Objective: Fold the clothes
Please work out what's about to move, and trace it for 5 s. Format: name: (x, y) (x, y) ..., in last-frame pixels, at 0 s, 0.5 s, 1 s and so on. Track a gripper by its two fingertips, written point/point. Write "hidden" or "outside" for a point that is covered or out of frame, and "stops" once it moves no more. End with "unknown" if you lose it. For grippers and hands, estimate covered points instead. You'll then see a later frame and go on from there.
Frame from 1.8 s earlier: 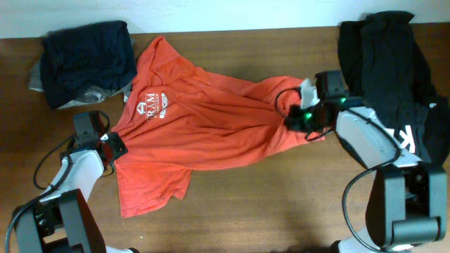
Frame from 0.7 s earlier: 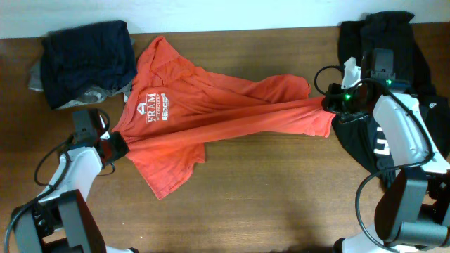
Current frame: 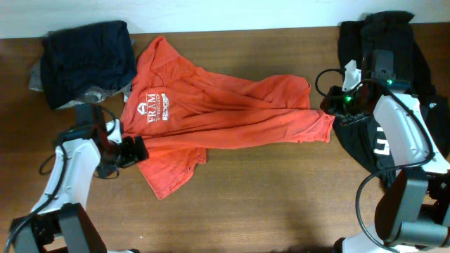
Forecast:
red T-shirt: (202, 117) (202, 117) (202, 117) (202, 119) (199, 121) (194, 125) (193, 125) (196, 128) (201, 133) (205, 141) (207, 146)
robot's left gripper: (118, 167)/(147, 154) (127, 166)/(146, 161) (128, 161)/(146, 155) (139, 169)/(139, 169) (118, 170)/(118, 170) (96, 156)/(96, 156) (98, 151)/(98, 151) (98, 152)/(98, 152) (97, 156)/(97, 156) (95, 156)/(95, 156) (76, 162)/(111, 146)
robot's right gripper: (321, 106)/(329, 108) (321, 106)/(329, 108) (321, 106)/(329, 109) (321, 112)/(329, 114) (320, 129)/(332, 133) (314, 140)/(326, 144) (285, 150)/(297, 153) (300, 169)/(300, 169) (311, 198)/(311, 198) (303, 191)/(310, 193) (295, 131)/(312, 135)

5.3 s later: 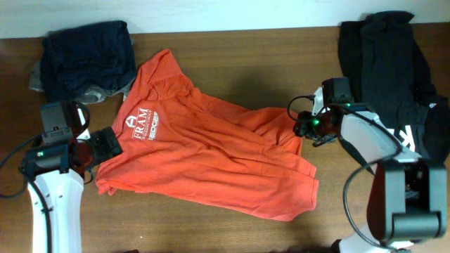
red T-shirt: (207, 147) (207, 147) (218, 128) (225, 123) (225, 123) (225, 123) (225, 123) (225, 123) (225, 123) (224, 120) (227, 107)
robot's left gripper: (75, 160)/(111, 144) (75, 158)/(111, 141) (77, 158)/(112, 142) (79, 141)/(111, 126) (138, 83)/(163, 81) (151, 67)/(169, 67) (151, 74)/(167, 76) (154, 77)/(167, 78) (161, 73)/(161, 73) (149, 42)/(149, 42) (137, 21)/(137, 21)
robot's right gripper: (294, 129)/(309, 132) (300, 127)/(300, 127) (313, 72)/(313, 72) (317, 69)/(318, 69) (318, 73)/(318, 73) (318, 75)/(318, 75) (318, 76)/(318, 76) (317, 77)/(318, 77) (317, 77)/(318, 77) (318, 76)/(318, 76) (334, 67)/(334, 67)

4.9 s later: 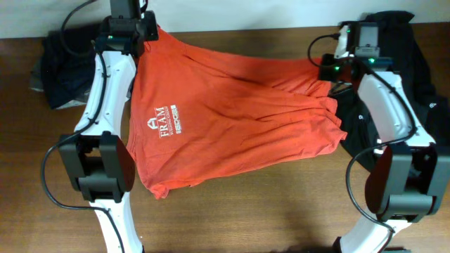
red T-shirt: (224, 112) (242, 89) (243, 70) (240, 42) (229, 90) (229, 107) (220, 114) (218, 183) (228, 130) (227, 101) (228, 106)
robot's left gripper: (139, 20)/(139, 20) (134, 21)/(134, 21) outside outside outside outside outside outside (59, 6)/(59, 6) (126, 28)/(126, 28) (152, 31)/(152, 31)
robot's right gripper: (327, 69)/(328, 69) (355, 45)/(355, 45) (371, 26)/(371, 26) (405, 20)/(405, 20) (422, 56)/(423, 56) (413, 51)/(413, 51) (448, 95)/(448, 95) outside (383, 56)/(384, 56) (328, 46)/(328, 46) (319, 24)/(334, 25)

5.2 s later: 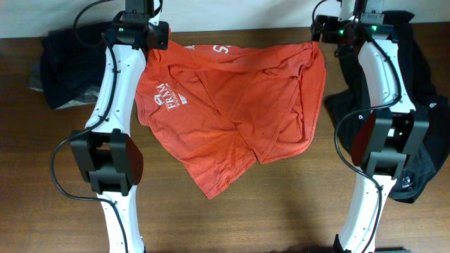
red T-shirt: (229, 108) (229, 108) (229, 108) (229, 108) (229, 108) (229, 102) (236, 76) (234, 59) (226, 94) (225, 141) (226, 113)
robot's left gripper: (152, 31)/(152, 31) (152, 31)/(152, 31) (152, 31)/(152, 31) (152, 31)/(152, 31) (152, 31)/(152, 31) (147, 16)/(147, 16) outside outside outside outside (84, 13)/(84, 13)
robot's right gripper: (311, 27)/(340, 30) (296, 58)/(314, 60) (292, 65)/(303, 68) (295, 68)/(303, 70) (297, 74)/(298, 74) (315, 62)/(315, 62) (385, 8)/(385, 8) (441, 14)/(441, 14) outside outside (380, 39)/(381, 39)

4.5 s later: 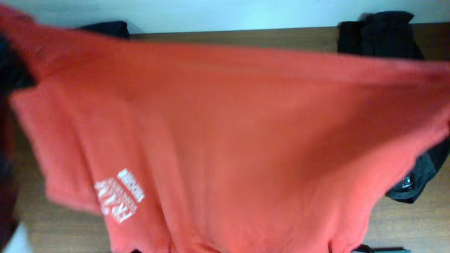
red T-shirt: (225, 144) (226, 111) (221, 108) (221, 111) (221, 119) stops
robot's left gripper: outside (88, 15)/(88, 15) (122, 31)/(122, 31) (125, 43)/(125, 43) (130, 72)/(130, 72) (135, 75)/(135, 75) (128, 84)/(145, 84) (107, 52)/(134, 51) (105, 65)/(136, 61) (128, 124)/(154, 119) (140, 161)/(161, 155)
robot's right gripper: outside (375, 40)/(376, 40) (338, 44)/(338, 44) (335, 59)/(335, 59) (337, 73)/(337, 73) (339, 73)/(339, 73) (333, 82)/(346, 86) (348, 74)/(367, 80) (360, 95)/(382, 101) (316, 126)/(335, 130) (300, 152)/(317, 154)

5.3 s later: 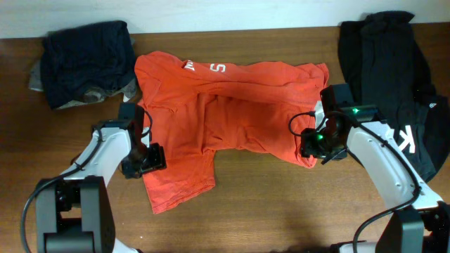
red T-shirt: (221, 119) (221, 119) (221, 118) (221, 117) (221, 117) (220, 116) (220, 119) (218, 129) (221, 131) stops
robot's left gripper: (142, 174)/(163, 168) (153, 167)/(153, 167) (152, 157)/(152, 157) (151, 154)/(151, 154) (151, 153)/(151, 153) (130, 154)/(130, 154) (112, 138)/(112, 138) (106, 138)/(106, 138) (125, 109)/(125, 109) (147, 108)/(147, 108) (135, 111)/(155, 106)
robot's right gripper: (300, 151)/(318, 153) (302, 148)/(319, 149) (298, 150)/(315, 151) (294, 157)/(306, 157) (302, 159)/(310, 160) (316, 166)/(316, 166) (328, 157)/(329, 157) (334, 152)/(334, 152) (322, 131)/(322, 131) (318, 114)/(318, 115) (311, 113)/(321, 115)

